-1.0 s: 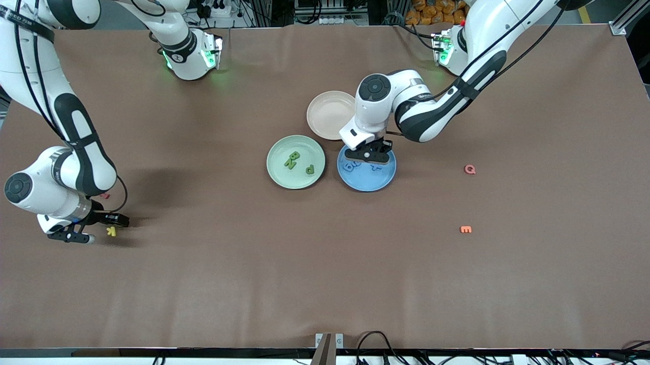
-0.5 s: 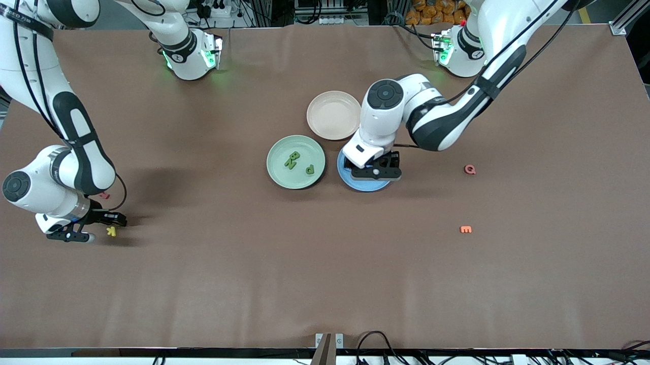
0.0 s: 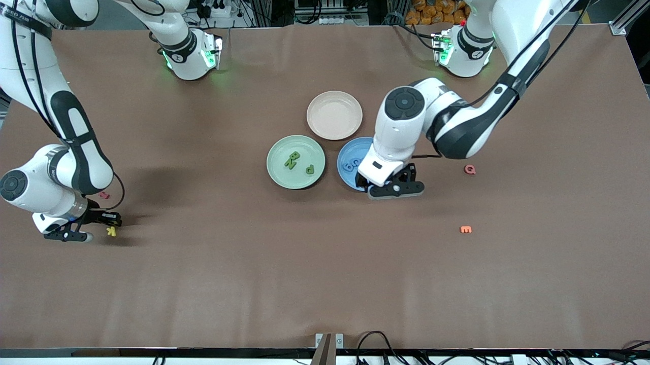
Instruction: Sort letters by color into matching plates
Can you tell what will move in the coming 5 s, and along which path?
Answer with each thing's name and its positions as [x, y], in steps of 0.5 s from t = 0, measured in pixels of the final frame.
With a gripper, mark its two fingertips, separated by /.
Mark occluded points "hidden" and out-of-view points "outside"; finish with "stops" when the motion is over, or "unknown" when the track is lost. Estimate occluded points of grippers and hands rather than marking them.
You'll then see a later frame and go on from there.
robot's left gripper: [366, 190]/[397, 186] [379, 194]/[410, 190] [390, 195]/[421, 193] [417, 201]/[449, 200] [459, 200]/[493, 203] [475, 193]/[510, 197] [502, 187]/[539, 189] [530, 161]/[572, 162] [531, 138]/[573, 139] [540, 131]/[580, 132] [545, 132]/[586, 131]
robot's right gripper: [111, 223]/[120, 223] [111, 223]/[118, 223] [120, 221]/[126, 221] [141, 217]/[149, 217] [201, 206]/[208, 206] [247, 187]/[255, 186] [272, 170]/[279, 168] [278, 165]/[292, 162] [254, 180]/[281, 176] [197, 210]/[225, 207] [138, 221]/[166, 218]

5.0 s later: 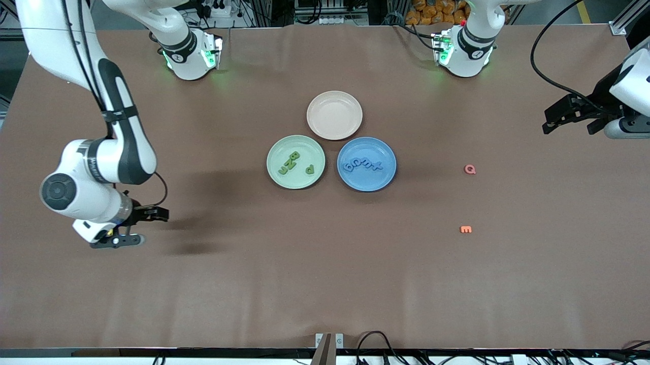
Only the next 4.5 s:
robot's right gripper: [138, 221]/[166, 218] [102, 224]/[133, 222] [67, 194]/[100, 193] [42, 160]/[77, 161] [40, 140]/[78, 140] [47, 123]/[87, 120] [58, 144]/[97, 142] [55, 139]/[94, 137] [50, 139]/[90, 137] [42, 138]/[83, 137]

